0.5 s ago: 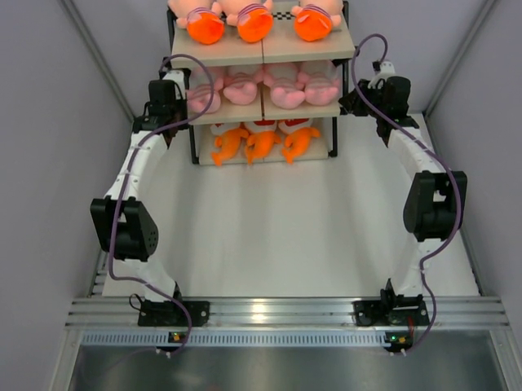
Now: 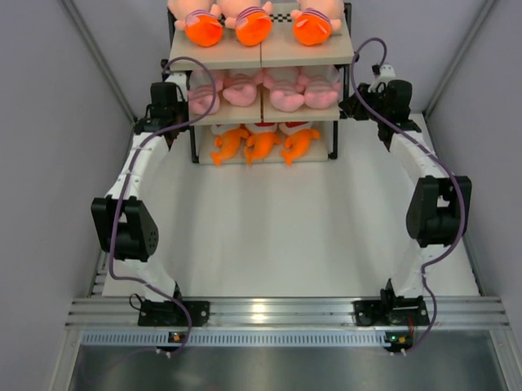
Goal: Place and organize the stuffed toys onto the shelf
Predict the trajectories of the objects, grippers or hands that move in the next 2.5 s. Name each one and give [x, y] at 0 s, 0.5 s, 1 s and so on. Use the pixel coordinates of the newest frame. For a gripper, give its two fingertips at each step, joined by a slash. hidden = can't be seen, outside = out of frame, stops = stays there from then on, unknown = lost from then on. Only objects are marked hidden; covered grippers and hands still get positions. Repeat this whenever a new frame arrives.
three-tier beige shelf: [262, 81] [272, 96] [283, 108] [287, 110] stops
plush doll with orange pants: [197, 15] [206, 29] [214, 44] [219, 46] stops
plush doll with orange pants: [246, 12] [258, 28] [268, 42] [273, 44] stops
plush doll with orange pants: [316, 13] [333, 31] [350, 47] [352, 47] stops
pink striped plush: [205, 92] [211, 107] [218, 124] [223, 127] stops
pink striped plush: [241, 85] [249, 101] [258, 116] [263, 119] stops
pink striped plush: [284, 88] [294, 107] [305, 124] [311, 125] stops
pink striped plush: [320, 86] [331, 106] [343, 123] [348, 123] stops
orange shrimp plush: [228, 140] [235, 154] [244, 168] [247, 171] stops
orange shrimp plush: [261, 141] [268, 156] [276, 171] [281, 172] stops
orange shrimp plush: [299, 140] [307, 157] [317, 172] [321, 172] stops
robot's left gripper: [183, 121]/[183, 121] [171, 122]/[171, 122] [171, 138]/[171, 138] [169, 138]/[169, 138] [168, 141]/[168, 141] [165, 158]/[171, 159]
robot's right gripper: [339, 106]/[344, 106] [346, 124]/[351, 124] [365, 140]/[369, 140] [372, 138]/[376, 138] [372, 136]/[381, 137] [393, 136]/[422, 143]

